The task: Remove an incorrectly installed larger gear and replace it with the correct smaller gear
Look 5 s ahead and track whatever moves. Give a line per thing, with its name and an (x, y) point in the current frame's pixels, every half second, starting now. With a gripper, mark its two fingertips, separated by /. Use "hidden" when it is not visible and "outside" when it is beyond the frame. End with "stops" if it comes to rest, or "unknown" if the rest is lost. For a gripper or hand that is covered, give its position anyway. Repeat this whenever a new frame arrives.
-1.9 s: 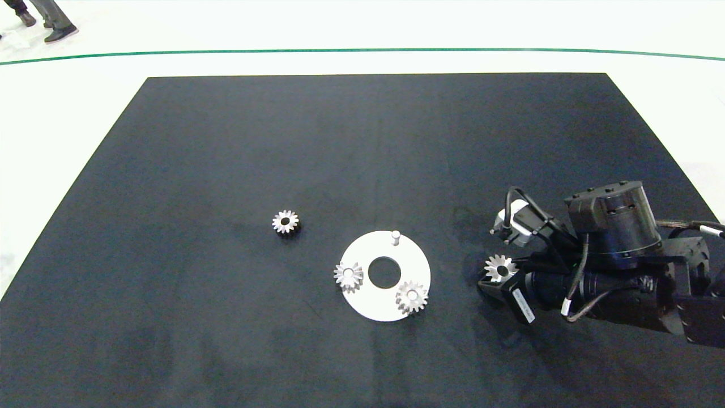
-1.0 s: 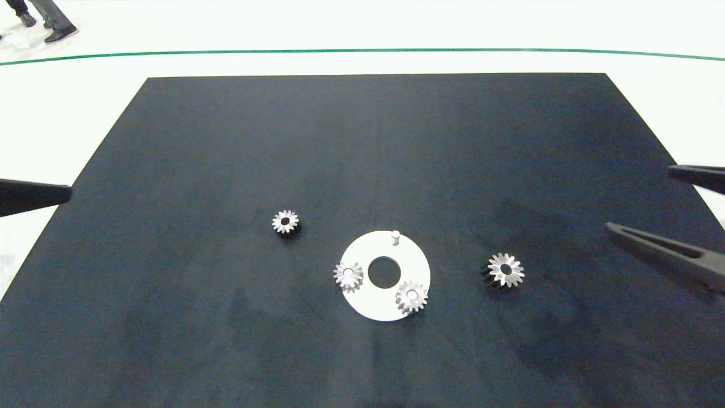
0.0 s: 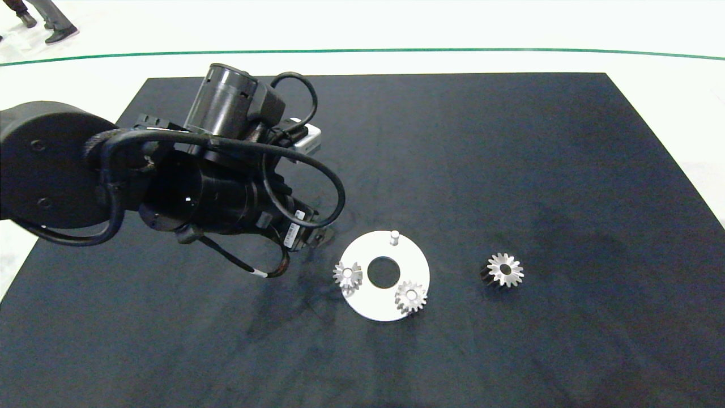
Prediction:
robot's left gripper: (273, 199)/(326, 232) (281, 202)/(329, 235) (266, 202)/(310, 231) (265, 207)/(301, 230) (268, 215)/(297, 233) (275, 219)/(297, 232) (281, 221)/(296, 230) (288, 223)/(296, 228) (333, 228)/(341, 234) (327, 234)/(335, 240) (329, 238)/(338, 244)

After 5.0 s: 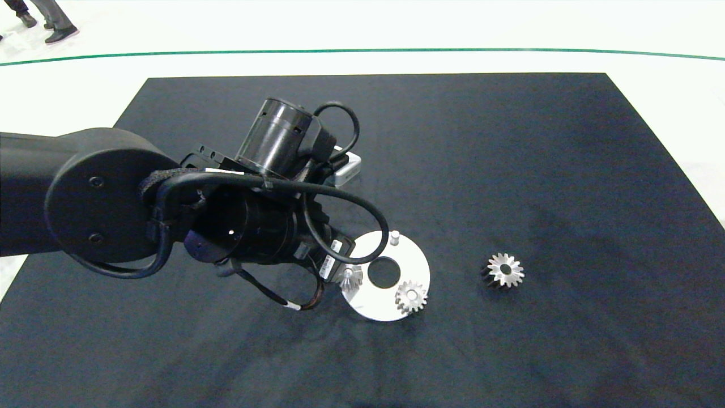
robot's left gripper: (329, 238)/(338, 244) (339, 243)/(348, 248) (326, 238)/(334, 244) (314, 230)/(322, 236) (308, 226)/(316, 232) (293, 222)/(296, 225) (266, 203)/(319, 237) (266, 211)/(322, 237) (255, 216)/(310, 238) (257, 222)/(305, 236) (267, 227)/(306, 236)

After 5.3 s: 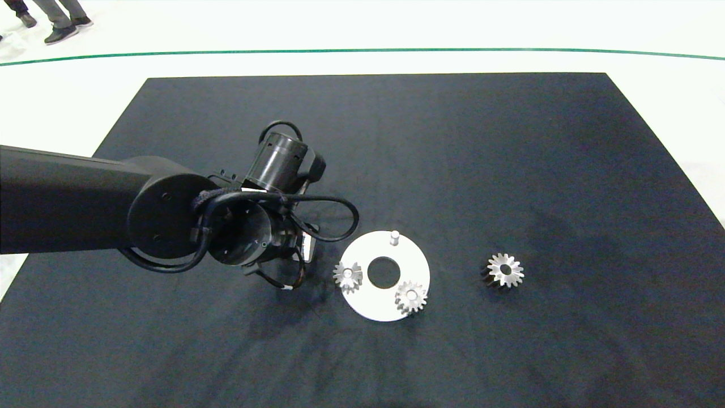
robot's left gripper: (271, 232)/(304, 240) (283, 236)/(307, 242) (288, 238)/(308, 243) (293, 238)/(307, 242) (295, 238)/(301, 239) (297, 237)/(297, 237) (304, 229)/(304, 229) (310, 225)/(310, 225) (313, 222)/(313, 222) (311, 219)/(311, 219) (312, 212)/(312, 212)

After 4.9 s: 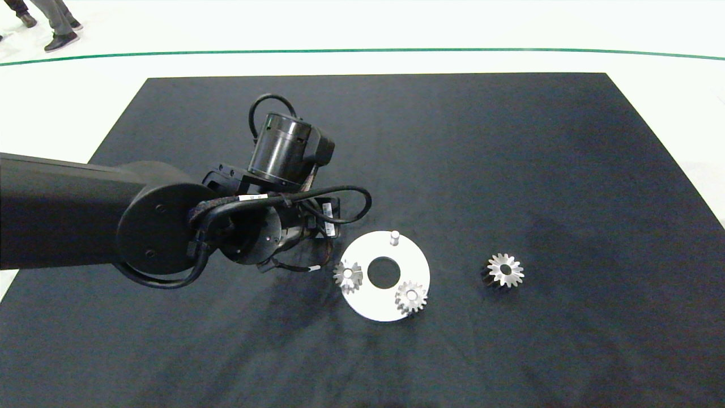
robot's left gripper: (312, 213)/(312, 213) (287, 209)/(350, 210) (296, 206)/(358, 206) (297, 213)/(357, 217) (289, 214)/(348, 220) (288, 217)/(341, 222) (293, 220)/(336, 224) (299, 221)/(335, 224) (303, 222)/(330, 224) (306, 222)/(326, 224) (310, 221)/(325, 222)

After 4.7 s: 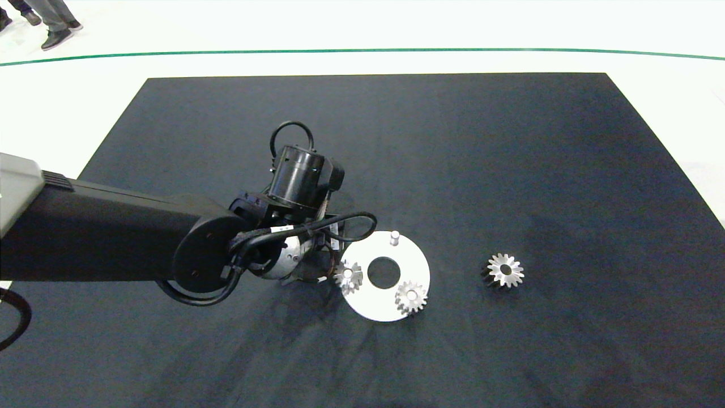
robot's left gripper: (307, 222)/(325, 224) (313, 218)/(324, 219) (324, 219)/(327, 219) (361, 221)/(361, 221) (389, 225)/(389, 225) (395, 227)/(395, 227) (395, 228)/(395, 228) (362, 222)/(422, 243) (361, 223)/(420, 245) (298, 163)/(364, 180) outside/(107, 91)

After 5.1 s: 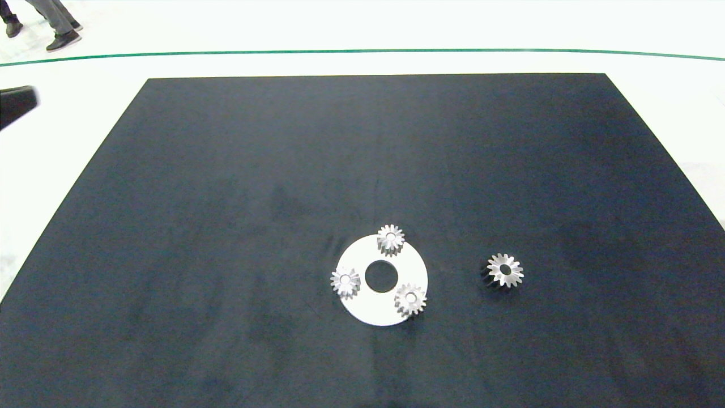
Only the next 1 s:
robot's left gripper: outside/(56, 94) outside outside

